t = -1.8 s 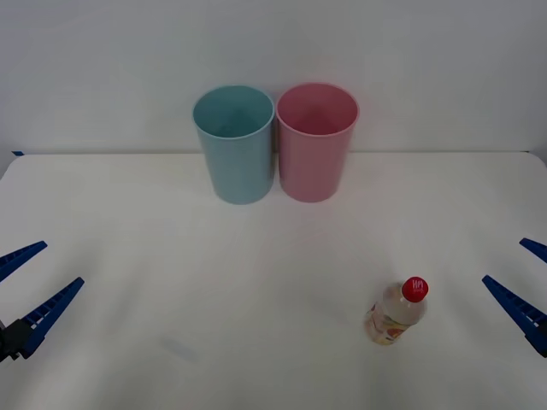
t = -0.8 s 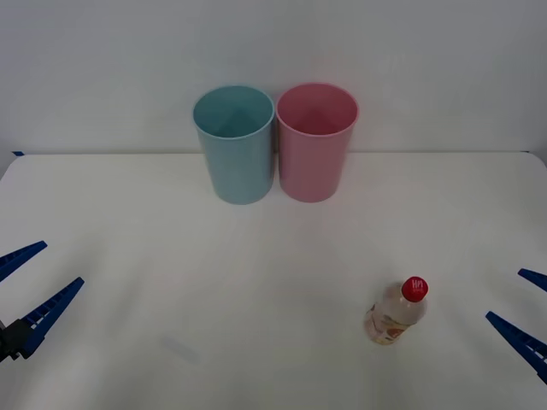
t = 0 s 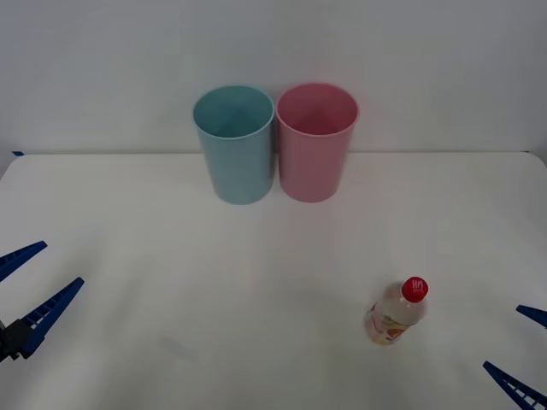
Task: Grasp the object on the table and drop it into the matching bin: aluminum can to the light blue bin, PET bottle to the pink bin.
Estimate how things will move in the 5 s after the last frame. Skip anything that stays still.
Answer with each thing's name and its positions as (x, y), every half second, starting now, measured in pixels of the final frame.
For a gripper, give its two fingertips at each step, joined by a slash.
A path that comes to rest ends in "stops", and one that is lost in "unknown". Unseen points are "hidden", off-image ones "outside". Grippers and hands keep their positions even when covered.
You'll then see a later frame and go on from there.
PET bottle with red cap: (396, 313) (396, 313) (396, 313) (396, 313) (396, 313) (396, 313) (396, 313) (396, 311) (397, 287) (397, 250) (397, 214)
robot's right gripper: (492, 363)/(521, 312) (476, 380)/(507, 327) (442, 378)/(472, 327) (412, 366)/(445, 319) (384, 346)/(419, 303) (369, 330)/(405, 291) (366, 318)/(396, 289) (378, 307)/(386, 299) (383, 299)/(391, 292) (381, 274)/(389, 266) (372, 218)/(379, 212)

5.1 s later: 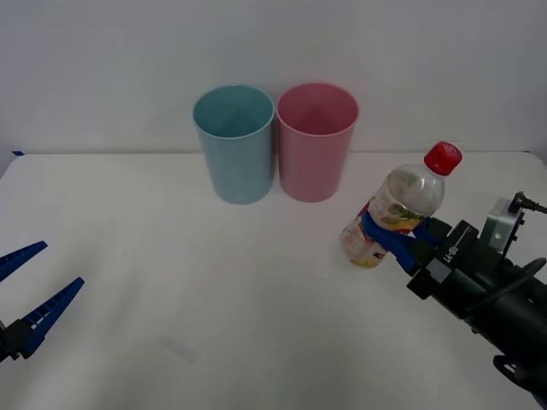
PET bottle with red cap: (397, 209) (376, 153) (354, 96) (335, 52) (329, 42) (322, 100) (312, 144) (308, 142) stops
robot's right gripper: (370, 210)/(377, 204) (356, 139)/(364, 134) (333, 82)/(342, 77) (315, 53)/(323, 48) (313, 46)/(321, 42) (307, 48)/(329, 37) (300, 62)/(342, 40) (318, 105)/(358, 77) (353, 168)/(388, 131) (393, 223)/(426, 176) (449, 275)/(483, 227)

